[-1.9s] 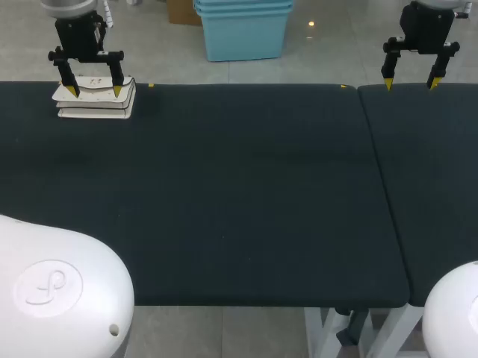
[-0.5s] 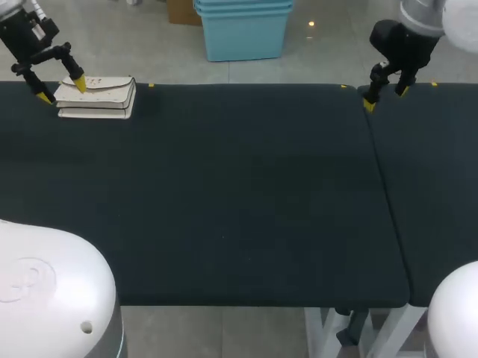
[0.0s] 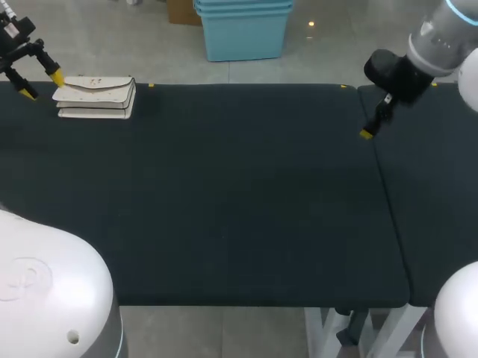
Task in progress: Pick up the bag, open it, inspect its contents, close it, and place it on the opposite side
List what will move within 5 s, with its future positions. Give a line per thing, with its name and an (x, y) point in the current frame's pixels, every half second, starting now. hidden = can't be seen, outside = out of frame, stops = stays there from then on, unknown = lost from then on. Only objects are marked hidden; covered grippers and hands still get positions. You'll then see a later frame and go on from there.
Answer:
white handbag: (95, 97) (95, 97) (95, 97) (95, 97) (95, 97) (95, 97) (95, 97) (98, 101) (107, 112) (113, 125) (117, 130)
robot's left gripper: (45, 86) (40, 84) (36, 81) (36, 80) (39, 84) (49, 86) (56, 86) (61, 91) (70, 105) (76, 111) (80, 116)
robot's right gripper: (375, 120) (363, 134) (353, 144) stops

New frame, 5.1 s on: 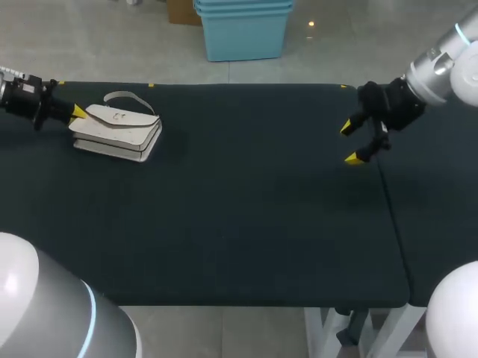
white handbag: (117, 131) (130, 142) (143, 145) (177, 160) (190, 157) (196, 153) (211, 155) (232, 160) (250, 165) (256, 168) (263, 171)
robot's left gripper: (80, 117) (92, 127) (105, 128) (139, 142) (151, 143) (153, 144) (175, 151) (198, 152) (212, 158) (223, 161) (221, 155)

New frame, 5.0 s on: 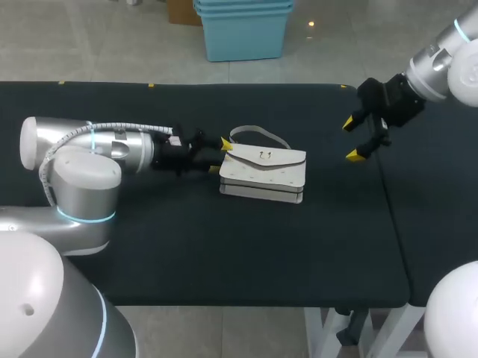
robot's left gripper: (221, 155) (202, 140) (193, 132) (185, 128) (186, 124) (187, 114) (198, 116) (199, 114) (209, 124) (218, 129) (224, 142)
robot's right gripper: (351, 140) (339, 141) (325, 147) (314, 153) (310, 152) (290, 177) (291, 182) stops

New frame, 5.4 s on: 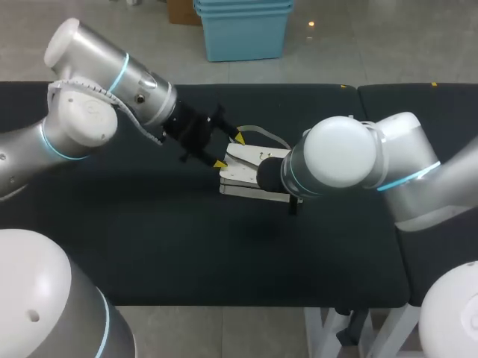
robot's left gripper: (232, 151) (239, 156) (244, 156) (246, 148) (242, 129) (244, 135) (251, 139) (257, 139) (259, 137) stops
robot's right gripper: (289, 182) (289, 182) (288, 182) (288, 182) (287, 182) (287, 182) (288, 182) (288, 182) (287, 182) (287, 177) (294, 160)

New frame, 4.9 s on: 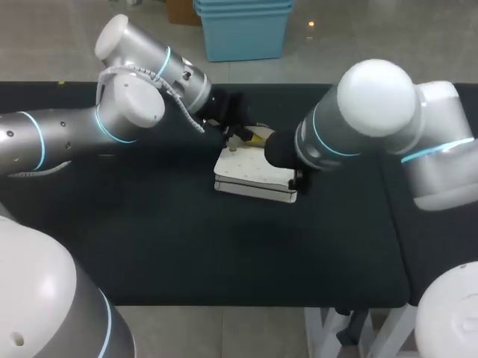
white handbag: (259, 164) (262, 158) (264, 153) (265, 151) (267, 148) (268, 146) (269, 144) (269, 142) (269, 141) (266, 142) (265, 144)
robot's left gripper: (258, 135) (261, 124) (261, 113) (263, 111) (263, 110) (259, 106) (258, 103) (257, 102) (260, 104) stops
robot's right gripper: (294, 163) (292, 149) (291, 136) (292, 128) (289, 126) (289, 124) (286, 128) (285, 142) (285, 134) (288, 136) (284, 141)

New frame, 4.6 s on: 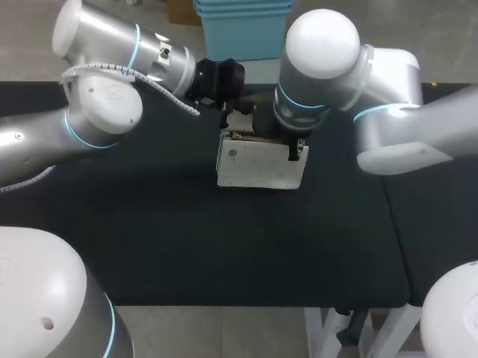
white handbag: (264, 142) (265, 144) (266, 145) (267, 146) (267, 147) (267, 147) (267, 148) (267, 148) (267, 148) (266, 152) (264, 162)
robot's left gripper: (259, 104) (258, 108) (258, 109) (259, 109) (258, 109) (258, 109) (258, 110) (258, 110) (259, 110) (259, 115) (260, 128)
robot's right gripper: (288, 137) (283, 141) (284, 146) (285, 144) (284, 155) (283, 157) (283, 157) (283, 154) (283, 143) (289, 138) (289, 156)

